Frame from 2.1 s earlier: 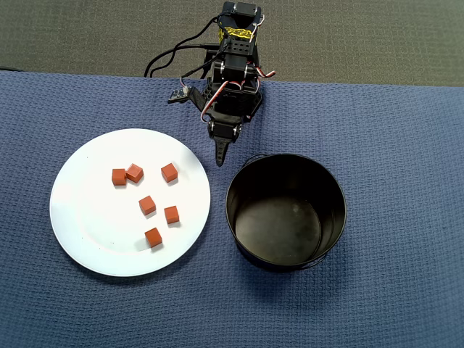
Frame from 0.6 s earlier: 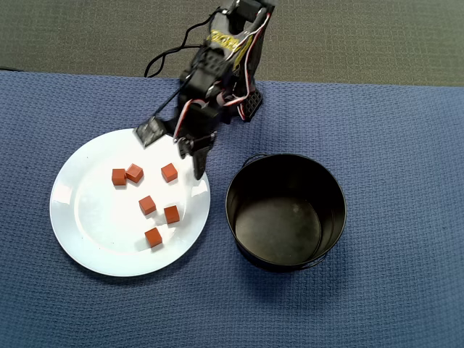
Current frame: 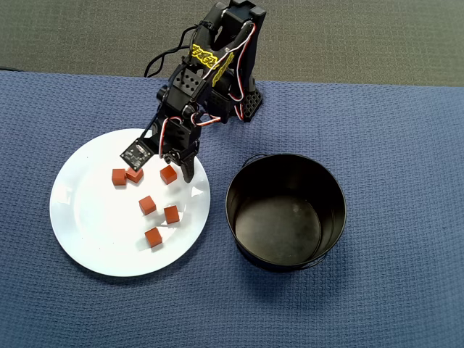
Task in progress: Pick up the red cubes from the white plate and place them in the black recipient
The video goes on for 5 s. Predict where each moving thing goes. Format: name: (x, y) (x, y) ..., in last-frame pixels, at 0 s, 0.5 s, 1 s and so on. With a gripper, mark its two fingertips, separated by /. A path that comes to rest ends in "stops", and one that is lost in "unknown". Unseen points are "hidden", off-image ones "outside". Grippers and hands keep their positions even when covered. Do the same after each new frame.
red cube: (168, 174) (167, 175) (205, 185) (242, 195) (275, 205) (290, 214) (293, 216) (293, 216) (293, 216) (293, 216) (298, 212)
red cube: (171, 215) (171, 215) (171, 215) (171, 215) (171, 215) (171, 215) (171, 212) (170, 212) (170, 208) (188, 202) (263, 226)
gripper: (169, 167)/(180, 178) (161, 169)/(170, 180) (164, 168)/(165, 169) (200, 175)/(200, 177) (251, 186)/(266, 206) (150, 194)/(149, 209) (165, 197)/(170, 211) (164, 204)/(169, 215) (165, 204)/(166, 206) (175, 192)/(175, 194) (272, 197)/(282, 207)

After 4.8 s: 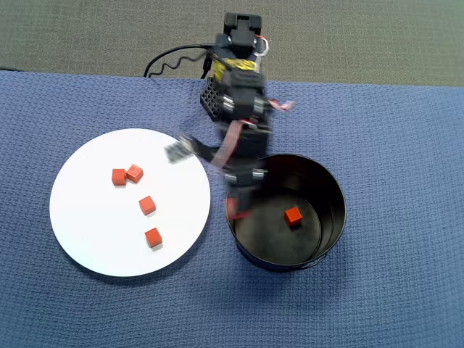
red cube: (293, 216) (306, 207) (306, 207) (306, 207) (306, 207) (306, 207) (306, 207) (305, 205) stops
red cube: (238, 208) (300, 253) stops
red cube: (147, 205) (147, 205) (147, 205) (149, 204) (163, 198) (178, 191) (192, 185) (238, 199) (284, 212) (311, 220) (311, 220)
gripper: (227, 207)/(228, 209) (222, 198)/(234, 219) (142, 184)/(150, 200) (134, 192)/(143, 206) (144, 194)/(153, 206) (143, 197)/(144, 199) (189, 186)/(189, 187) (282, 192)/(296, 205) (166, 205)/(173, 227) (145, 215)/(149, 236) (143, 225)/(147, 243)

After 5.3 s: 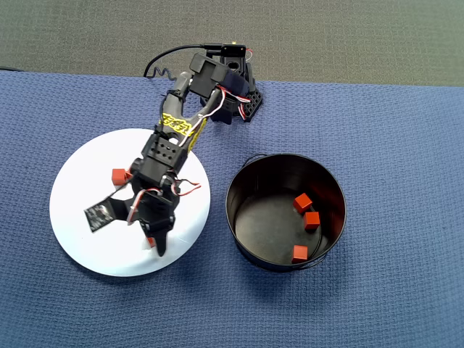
red cube: (153, 237) (153, 237) (191, 219) (239, 197) (262, 203) (278, 217) stops
gripper: (151, 232)/(157, 248) (157, 233)/(162, 244) (157, 225)/(158, 228) (226, 195)/(227, 196) (267, 187)/(297, 209) (170, 191)/(176, 211) (130, 171)/(132, 194) (117, 171)/(118, 194) (113, 172)/(113, 194) (115, 172)/(115, 190) (113, 172)/(112, 175)

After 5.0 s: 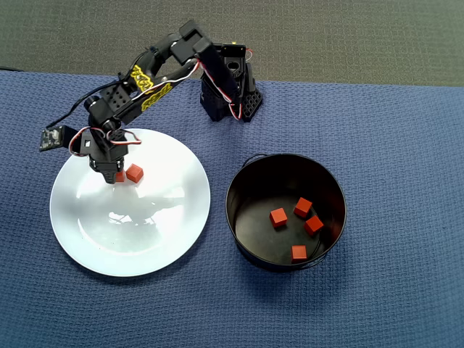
red cube: (313, 225) (313, 225) (313, 225) (311, 216) stops
red cube: (117, 174) (162, 184) (289, 217) (298, 239) stops
red cube: (134, 173) (134, 173) (134, 173) (134, 173) (134, 173) (134, 173) (134, 173) (134, 173) (134, 171) (161, 184) (221, 205)
gripper: (113, 172)/(112, 175) (157, 183)/(157, 185) (266, 191)/(276, 207) (160, 173)/(159, 189) (130, 160)/(149, 173) (128, 161)/(147, 172) (126, 168)/(143, 179) (125, 173)/(139, 182) (126, 175)/(128, 176) (149, 185)/(150, 187) (241, 201)/(242, 203)

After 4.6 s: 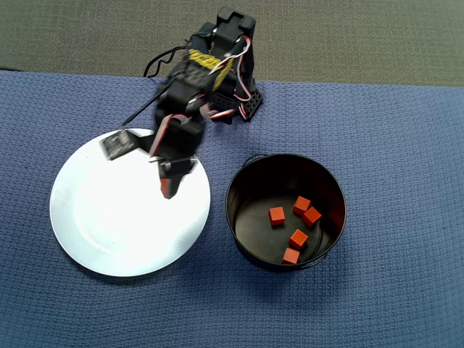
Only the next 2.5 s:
red cube: (167, 187) (235, 210) (289, 228) stops
gripper: (161, 188)/(162, 190) (260, 200)/(264, 208) (209, 177)/(207, 186) (225, 163)/(225, 168) stops

